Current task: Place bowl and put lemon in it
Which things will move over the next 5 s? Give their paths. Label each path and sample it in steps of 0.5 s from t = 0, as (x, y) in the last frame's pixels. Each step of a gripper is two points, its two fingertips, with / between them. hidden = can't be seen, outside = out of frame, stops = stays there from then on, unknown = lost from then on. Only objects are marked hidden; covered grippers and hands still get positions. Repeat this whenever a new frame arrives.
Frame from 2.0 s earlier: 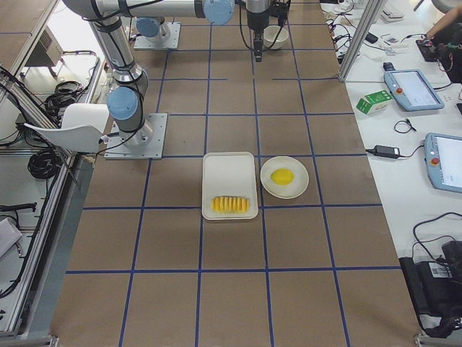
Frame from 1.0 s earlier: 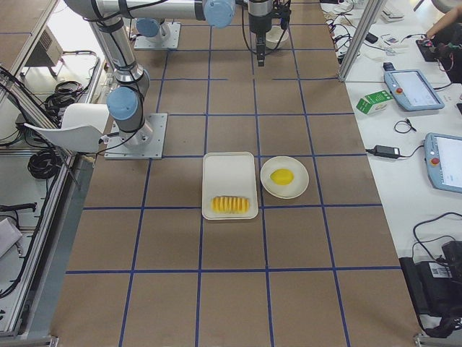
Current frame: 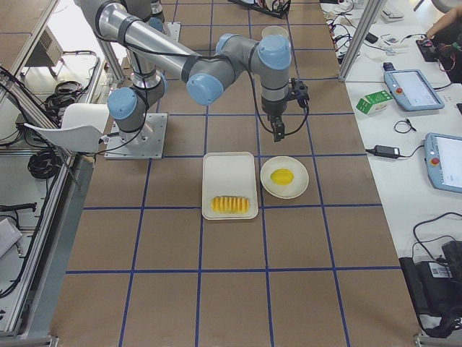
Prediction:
white bowl: (275, 38) (275, 38) (275, 38) (275, 38) (275, 38) hidden hidden hidden hidden (258, 72) (258, 72)
yellow lemon: (282, 176) (282, 176) (282, 176) (282, 177) (277, 165) (268, 138) (259, 110) (254, 89) (253, 74) (252, 59) (253, 59)
robot's left gripper: outside/(261, 2) (273, 13)/(274, 21) (274, 23)/(275, 31) (273, 30)/(274, 36) (274, 34)/(274, 34) (276, 37)/(276, 37) (266, 56)/(266, 56) (259, 64)/(259, 64) (259, 65)/(259, 65) (264, 45)/(265, 51) (265, 7)/(266, 15)
robot's right gripper: (272, 120)/(278, 139) (277, 147)/(282, 167) (283, 168)/(288, 187) (284, 169)/(288, 186) (284, 171)/(287, 183) (276, 142)/(279, 155) (260, 108)/(261, 120) (258, 81)/(258, 91) (255, 56)/(254, 65) (256, 53)/(254, 63) (264, 59)/(263, 67)

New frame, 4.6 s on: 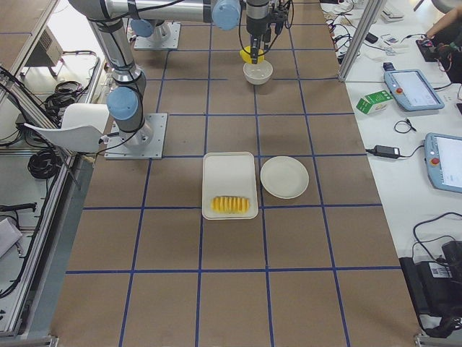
yellow lemon: (252, 55) (253, 60) (254, 66) (255, 70) stops
robot's left gripper: (265, 35)/(266, 42) (263, 1)/(264, 9) outside outside outside outside outside outside outside outside outside
robot's right gripper: (258, 55)/(256, 64) (265, 59)/(263, 67) (261, 65)/(260, 72) (258, 69)/(259, 76) (259, 66)/(260, 76) (257, 44)/(257, 56) (245, 42)/(245, 55) stops

